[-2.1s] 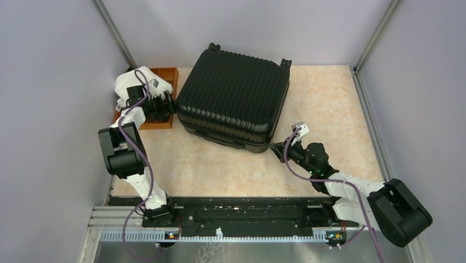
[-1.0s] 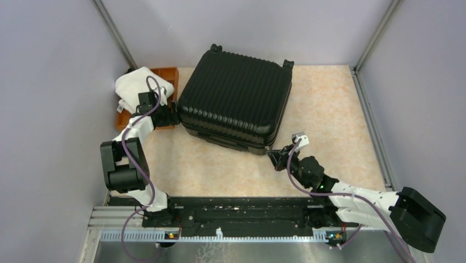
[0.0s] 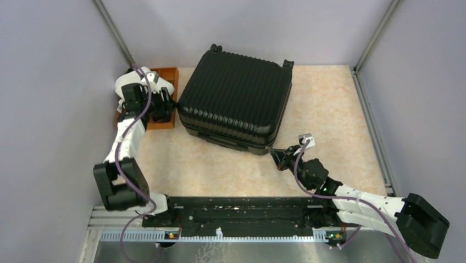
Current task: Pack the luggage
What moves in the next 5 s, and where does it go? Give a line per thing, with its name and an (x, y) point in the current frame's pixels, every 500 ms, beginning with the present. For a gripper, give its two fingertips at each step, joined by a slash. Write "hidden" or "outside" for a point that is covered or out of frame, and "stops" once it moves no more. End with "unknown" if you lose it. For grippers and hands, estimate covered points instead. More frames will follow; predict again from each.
black hard-shell suitcase: (235, 100) (236, 100) (236, 101) (237, 101) (240, 101) (244, 102) (259, 103) (240, 87) stops
robot's left gripper: (166, 104)/(177, 104) (180, 106)/(187, 105) (172, 117)/(179, 116) (178, 120)/(186, 119) (185, 121)/(191, 121) (192, 125)/(197, 126) (206, 134)/(209, 134) (193, 126)/(199, 126) (186, 114)/(194, 115) (185, 108)/(192, 107) (185, 104)/(193, 104)
robot's right gripper: (270, 149)/(271, 149) (272, 149)/(272, 149) (273, 148)/(273, 148) (273, 149)/(273, 149) (273, 151)/(273, 151) (276, 150)/(276, 150) (299, 141)/(300, 141) (274, 128)/(281, 126) (276, 134)/(287, 133) (273, 130)/(281, 129) (274, 128)/(281, 128)

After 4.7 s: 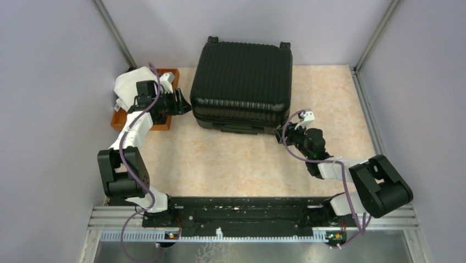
black hard-shell suitcase: (242, 87) (244, 87) (245, 87) (245, 87) (247, 88) (253, 92) (260, 95) stops
robot's left gripper: (185, 108)/(193, 107) (185, 98)/(193, 98) (186, 96)/(193, 96) (177, 103)/(185, 101) (189, 111)/(197, 109) (197, 116)/(204, 115) (206, 125)/(211, 125) (209, 132)/(213, 132) (194, 110)/(199, 110) (208, 117)/(212, 117) (222, 149)/(226, 151)
robot's right gripper: (274, 129)/(280, 128) (275, 128)/(280, 128) (280, 126)/(281, 126) (280, 127)/(280, 127) (280, 127)/(280, 127) (269, 133)/(270, 133) (242, 137)/(242, 137) (224, 144)/(225, 143) (295, 102)/(299, 103) (316, 86)/(319, 88) (304, 68)/(306, 69)

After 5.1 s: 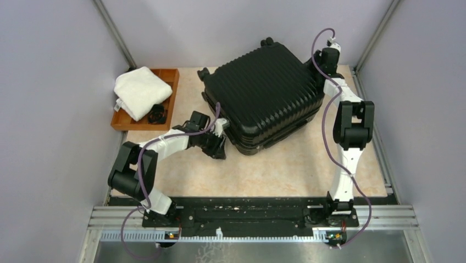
black hard-shell suitcase: (263, 97) (260, 102) (258, 107) (258, 106) (256, 106) (252, 105) (251, 106) (250, 107) (247, 106) stops
robot's left gripper: (221, 154)/(226, 157) (209, 157)/(213, 171) (175, 99)/(187, 106) (174, 80)/(189, 82) (183, 86)/(196, 90) (177, 105)/(190, 112) (169, 120)/(181, 132) (170, 126)/(179, 141) (185, 112)/(194, 131) (188, 108)/(194, 127) (180, 104)/(185, 124)
robot's right gripper: (301, 65)/(303, 67) (307, 71)/(323, 80) (324, 113)/(331, 118) (305, 131)/(308, 134) (305, 117)/(309, 120) (301, 106)/(315, 112) (295, 130)/(313, 134) (295, 144)/(308, 148) (285, 141)/(295, 143) (285, 134)/(296, 135) (282, 146)/(292, 144)

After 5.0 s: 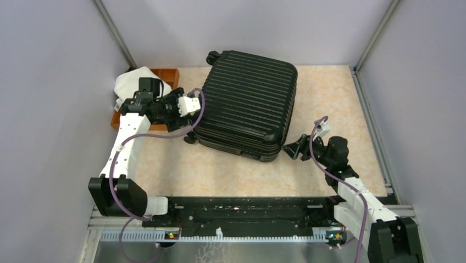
black hard-shell suitcase: (245, 105) (243, 103) (241, 101) (242, 98) (241, 96) (241, 96) (241, 96) (241, 96) (241, 96) (243, 99) (253, 101)
robot's left gripper: (180, 105)/(185, 124) (184, 107)/(188, 125) (186, 109)/(188, 122) (186, 106)/(191, 119) (185, 104)/(190, 116) (184, 103)/(189, 116) (184, 103)/(189, 116) (184, 103)/(189, 116) (184, 104)/(190, 116) (187, 110)/(193, 122) (203, 120)/(210, 130)
robot's right gripper: (282, 146)/(291, 144) (275, 144)/(284, 140) (279, 143)/(287, 140) (279, 147)/(288, 145) (276, 138)/(282, 135) (275, 137)/(278, 133) (275, 136)/(276, 135) (277, 137)/(277, 137) (274, 140)/(274, 140) (275, 148)/(276, 148) (265, 151)/(266, 151)

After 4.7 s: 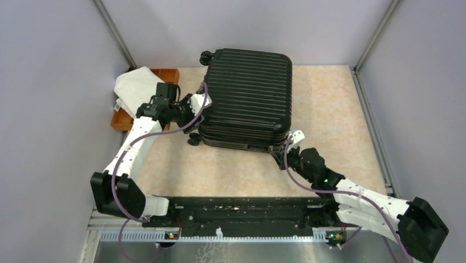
black hard-shell suitcase: (245, 100) (256, 102) (267, 103) (269, 104) (271, 104) (272, 105) (271, 105) (271, 105) (262, 107) (253, 115) (255, 115)
robot's left gripper: (192, 114)/(199, 126) (211, 124)/(218, 133) (226, 131)/(234, 139) (234, 136)/(242, 144) (255, 124)/(255, 124) (248, 122)/(248, 122) (202, 100)/(217, 106) (195, 109)/(211, 113) (196, 109)/(211, 111) (192, 103)/(208, 107) (166, 106)/(184, 108)
robot's right gripper: (271, 151)/(271, 151) (264, 148)/(265, 148) (249, 153)/(249, 152) (235, 153)/(235, 153) (231, 147)/(232, 147) (231, 147)/(241, 142) (278, 115)/(289, 116) (328, 99)/(331, 101) (305, 105)/(306, 105) (302, 115)/(307, 118) (329, 112)/(345, 121)

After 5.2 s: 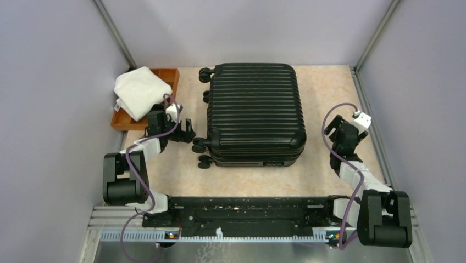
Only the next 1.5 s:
robot's right gripper: (333, 125)/(349, 134) (330, 124)/(350, 134) (320, 122)/(341, 128) (320, 122)/(341, 128)

